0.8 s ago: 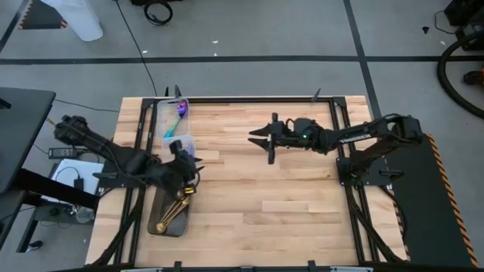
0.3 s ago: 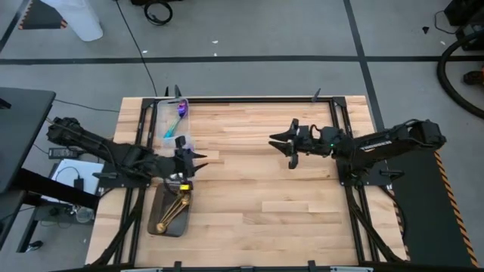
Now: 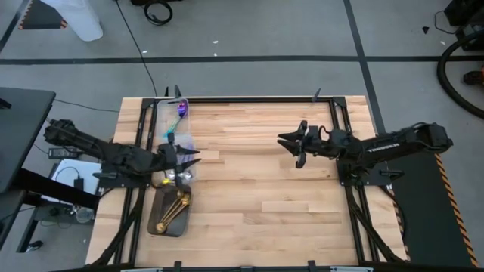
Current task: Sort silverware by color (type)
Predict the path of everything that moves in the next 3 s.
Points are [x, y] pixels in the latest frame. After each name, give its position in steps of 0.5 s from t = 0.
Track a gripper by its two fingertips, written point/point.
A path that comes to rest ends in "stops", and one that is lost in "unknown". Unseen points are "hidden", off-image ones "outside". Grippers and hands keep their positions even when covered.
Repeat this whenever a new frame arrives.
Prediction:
robot's left gripper: [201, 152]/[202, 159] [192, 156]/[193, 162] [191, 164]/[191, 171] stops
robot's right gripper: [277, 140]/[277, 135] [290, 145]/[289, 140] [297, 135]/[298, 130] stops

